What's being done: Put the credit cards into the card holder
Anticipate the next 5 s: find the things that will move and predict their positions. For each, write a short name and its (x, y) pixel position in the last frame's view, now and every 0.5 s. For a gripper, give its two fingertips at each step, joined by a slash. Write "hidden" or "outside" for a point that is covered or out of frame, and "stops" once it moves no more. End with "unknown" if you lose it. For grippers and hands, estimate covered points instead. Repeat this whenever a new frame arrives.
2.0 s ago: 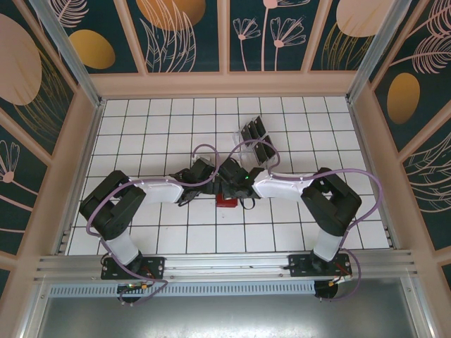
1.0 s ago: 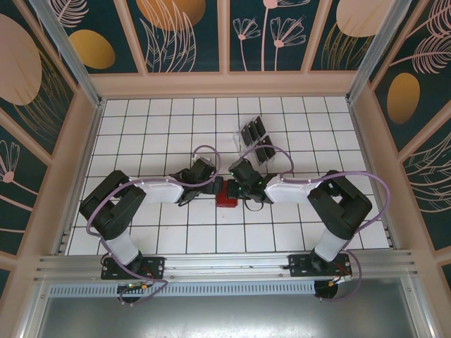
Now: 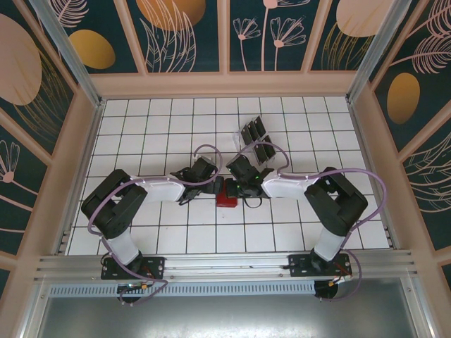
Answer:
robot's left gripper: (195, 179)/(218, 183) (196, 180)/(218, 183) (196, 179)/(218, 183) (196, 179)/(218, 183) (196, 184)/(217, 185) (195, 191)/(216, 191) (198, 194)/(219, 193) (196, 191)/(219, 191) (186, 173)/(208, 172) (188, 178)/(209, 178) (188, 179)/(210, 178)
robot's right gripper: (231, 192)/(231, 192) (230, 191)/(230, 191) (229, 190)/(229, 190) (226, 186)/(231, 186) (235, 192)/(244, 193) (238, 185)/(248, 189) (230, 182)/(238, 185) (229, 174)/(238, 177) (219, 174)/(229, 174) (224, 186)/(232, 184) (227, 185)/(229, 184)

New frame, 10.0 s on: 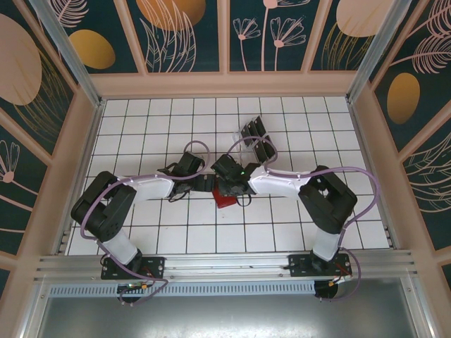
robot's right gripper: (224, 188)/(231, 188) (223, 189)/(230, 187) (228, 188)/(229, 187) (229, 187)/(229, 187) (225, 186)/(225, 186) (224, 186)/(224, 186) (225, 188)/(225, 188) (228, 190)/(228, 190) (232, 194)/(232, 194) stops

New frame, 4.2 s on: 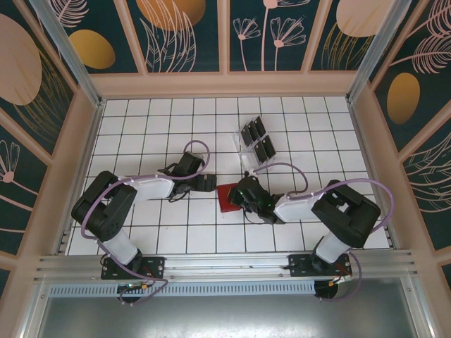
robot's left gripper: (189, 180)/(211, 182) (189, 180)/(211, 182) (189, 179)/(211, 181) (192, 181)/(214, 184) (193, 182)/(215, 184) (198, 184)/(220, 187) stops

